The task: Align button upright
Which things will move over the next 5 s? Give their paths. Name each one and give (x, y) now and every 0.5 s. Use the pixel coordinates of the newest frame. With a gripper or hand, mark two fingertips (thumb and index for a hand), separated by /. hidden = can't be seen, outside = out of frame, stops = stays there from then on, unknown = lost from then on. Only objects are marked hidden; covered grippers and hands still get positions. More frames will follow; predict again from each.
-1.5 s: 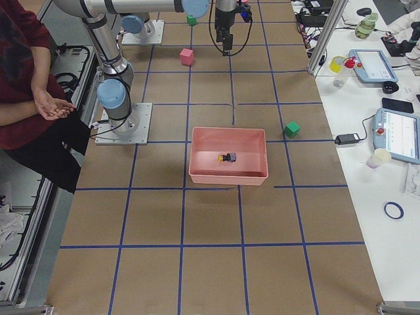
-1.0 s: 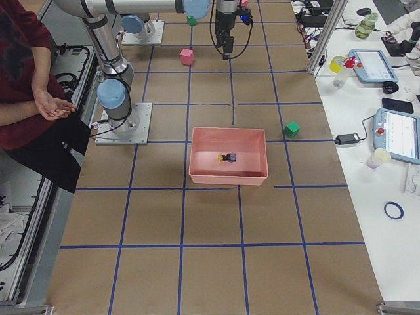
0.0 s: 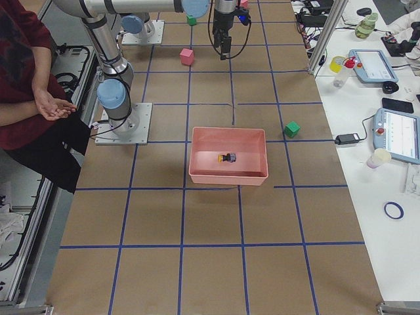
yellow-capped push button: (227, 157) (227, 157) (227, 157) (227, 157) (227, 157) (227, 157) (227, 157) (227, 157) (227, 157) (228, 156) (231, 146)
hand on the right: (71, 104)/(76, 108) (71, 104)/(76, 108) (71, 104)/(76, 108) (67, 103)/(73, 110) (61, 103)/(68, 113) (56, 108)/(59, 117) (49, 116)/(47, 124) (55, 122)/(53, 129) (67, 127)/(68, 134) (77, 131)/(81, 138) outside
hand on the left: (54, 103)/(69, 112) (54, 103)/(69, 112) (54, 103)/(69, 112) (54, 105)/(68, 111) (53, 107)/(67, 110) (54, 109)/(66, 111) (57, 110)/(63, 115) (49, 128)/(55, 133) (36, 155)/(43, 159) (25, 177)/(33, 180) outside
robot's right gripper: (216, 48)/(222, 60) (218, 51)/(223, 62) (226, 64)/(230, 76) (234, 96)/(236, 110) (232, 125)/(232, 141) (230, 136)/(229, 153) (233, 142)/(231, 159) (230, 147)/(228, 163) (229, 149)/(226, 165) (227, 154)/(226, 161) (229, 150)/(228, 157)

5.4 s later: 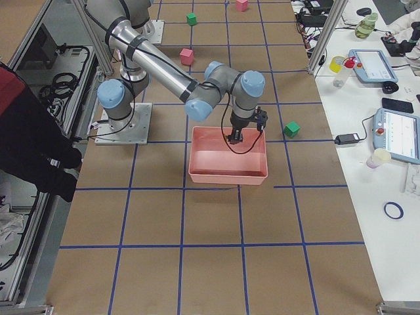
yellow-capped push button: (234, 138) (241, 105) (247, 74) (245, 69) stops
robot's right gripper: (233, 137)/(232, 144) (247, 102)/(247, 109) (246, 74)/(245, 80) (245, 67)/(244, 72) (244, 63)/(243, 68) (242, 62)/(241, 67) (243, 64)/(242, 69) (245, 64)/(244, 70) (246, 56)/(244, 68) (245, 46)/(243, 58) (244, 51)/(244, 63)

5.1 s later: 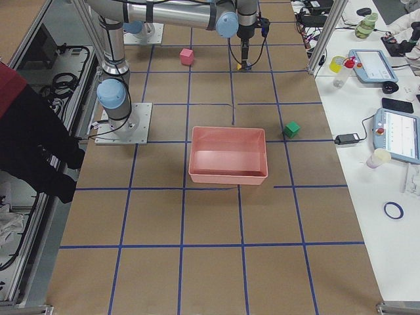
robot's left gripper: outside outside outside outside outside/(212, 2) (217, 9)/(216, 17) (212, 26)/(212, 35) (216, 38)/(215, 47) (226, 46)/(225, 55) (232, 54)/(232, 63) (236, 59)/(236, 68)
robot's right gripper: (244, 51)/(244, 64) (237, 50)/(238, 61) (228, 43)/(228, 54) (227, 41)/(228, 52) (228, 40)/(229, 52) (230, 39)/(232, 51) (230, 39)/(232, 50) (230, 39)/(232, 51) (230, 40)/(233, 52) (234, 41)/(238, 52) (234, 37)/(238, 49)

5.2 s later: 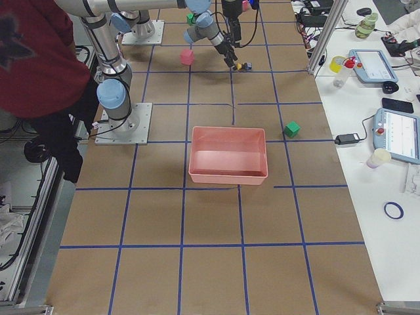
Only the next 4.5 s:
yellow-capped push button: (244, 66) (244, 66) (244, 66) (240, 62) (236, 57) (235, 60) (234, 65) stops
robot's left gripper: (237, 60)/(237, 69) (239, 62)/(239, 71) (240, 64)/(240, 69) (241, 60)/(241, 64) (232, 53)/(234, 57) (229, 58)/(232, 61) (230, 61)/(235, 64) (232, 46)/(240, 52) (229, 7)/(229, 16) outside
robot's right gripper: (231, 34)/(234, 46) (217, 37)/(221, 50) stops

